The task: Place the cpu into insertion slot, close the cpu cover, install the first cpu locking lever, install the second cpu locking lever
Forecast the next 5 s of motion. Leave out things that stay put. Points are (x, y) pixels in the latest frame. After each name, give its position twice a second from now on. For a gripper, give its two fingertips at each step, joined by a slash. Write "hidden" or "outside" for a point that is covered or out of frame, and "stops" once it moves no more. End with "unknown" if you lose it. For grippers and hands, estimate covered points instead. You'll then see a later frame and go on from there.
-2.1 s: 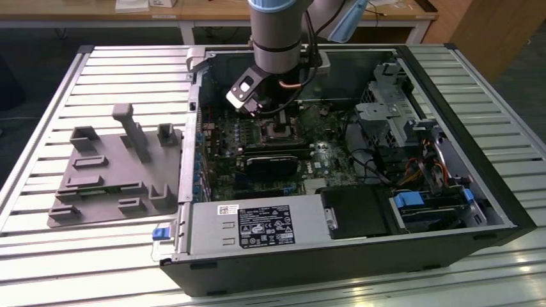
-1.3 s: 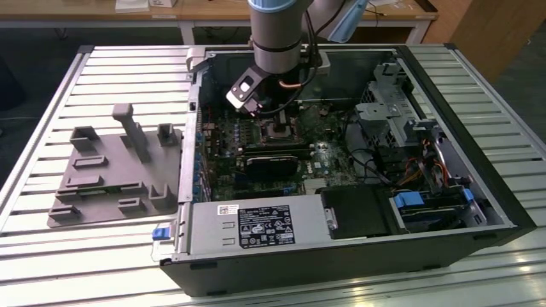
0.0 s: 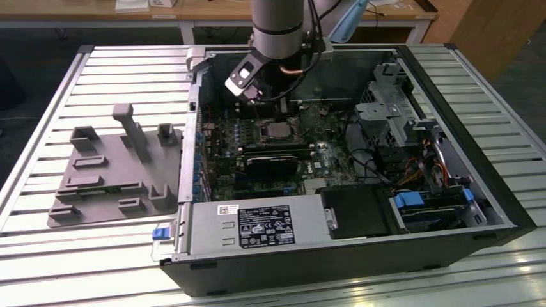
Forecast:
gripper: (281, 124)/(280, 124) (281, 118)/(281, 118) (282, 114)/(282, 113) (283, 111)/(283, 110) (283, 111)/(283, 110) (283, 111)/(283, 110) (283, 111)/(283, 110) (287, 110)/(287, 110) (293, 110)/(293, 110) (298, 110)/(298, 110) (304, 110)/(304, 110)

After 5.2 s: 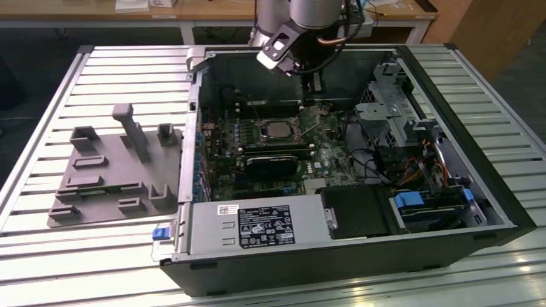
gripper: (306, 110)/(306, 110) (312, 110)/(312, 109) (317, 110)/(317, 110) (321, 110)/(321, 110) (324, 112)/(324, 112) (325, 114)/(325, 114) (326, 115)/(326, 115) stops

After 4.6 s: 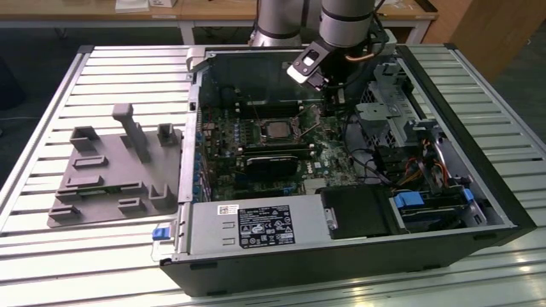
metal CPU socket cover: (308, 122) (308, 122) (308, 122) (308, 122) (308, 122) (306, 121) (302, 122) (296, 124) (290, 126) (284, 129) (279, 130)
gripper: (326, 119)/(326, 119) (325, 120)/(325, 119) (325, 120)/(324, 120) (324, 120)/(324, 120) (321, 121)/(321, 120) (320, 121)/(320, 121) (314, 121)/(314, 121) (307, 121)/(307, 121) (301, 122)/(301, 121) (299, 122)/(298, 121) (296, 122)/(296, 122)

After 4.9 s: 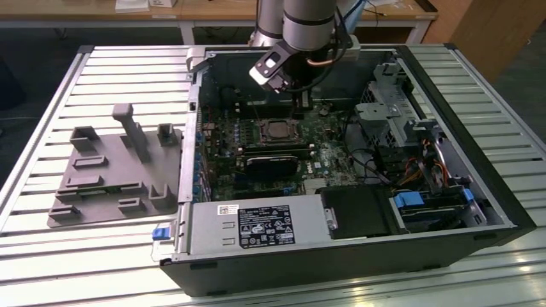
gripper: (297, 122)/(297, 122) (290, 123)/(290, 122) (285, 124)/(285, 123) (281, 126)/(281, 125) stops

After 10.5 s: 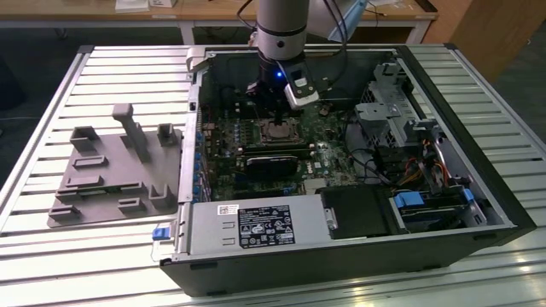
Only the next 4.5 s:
gripper: (278, 125)/(278, 125) (279, 126)/(279, 126) (279, 126)/(279, 126) (279, 125)/(279, 125) (279, 125)/(279, 125) (279, 125)/(279, 125) (277, 125)/(277, 125) (270, 125)/(270, 125) (263, 126)/(263, 126) (257, 126)/(257, 126)

